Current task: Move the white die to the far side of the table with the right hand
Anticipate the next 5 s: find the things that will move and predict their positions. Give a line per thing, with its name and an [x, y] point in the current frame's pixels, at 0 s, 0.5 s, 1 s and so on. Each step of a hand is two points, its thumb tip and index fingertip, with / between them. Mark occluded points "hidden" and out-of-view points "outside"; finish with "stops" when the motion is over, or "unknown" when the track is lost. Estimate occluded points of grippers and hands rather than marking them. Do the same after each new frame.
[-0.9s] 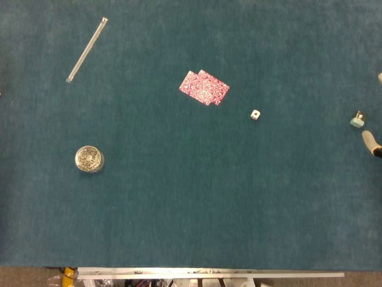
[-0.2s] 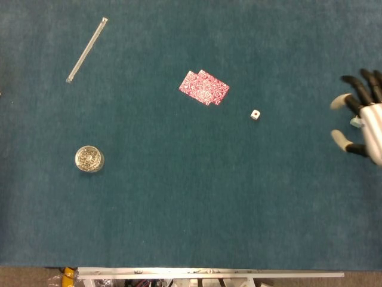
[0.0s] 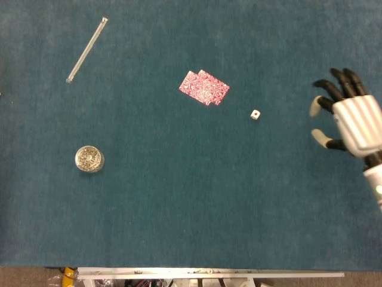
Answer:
white die: [255, 114] [255, 114] [255, 114] [255, 114] [255, 114] [255, 113] [259, 108] [268, 111] [270, 119] [236, 96] [203, 44]
right robot hand: [313, 132]/[312, 114] [286, 120]/[284, 104] [267, 118]/[263, 103] [260, 120]/[255, 106] [254, 122]/[249, 109] [256, 120]/[252, 108] [259, 114]/[256, 102] [268, 118]/[264, 106] [271, 126]/[267, 114] [254, 116]/[247, 91] [248, 106]/[235, 61]

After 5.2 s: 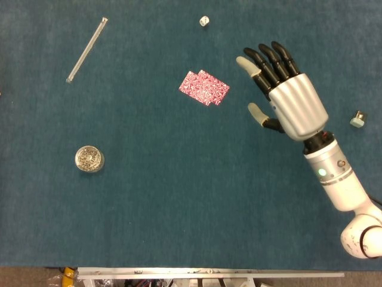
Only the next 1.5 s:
right robot hand: [250, 105]/[238, 59] [251, 106]/[239, 60] [273, 108]/[263, 60] [315, 111]/[313, 61]

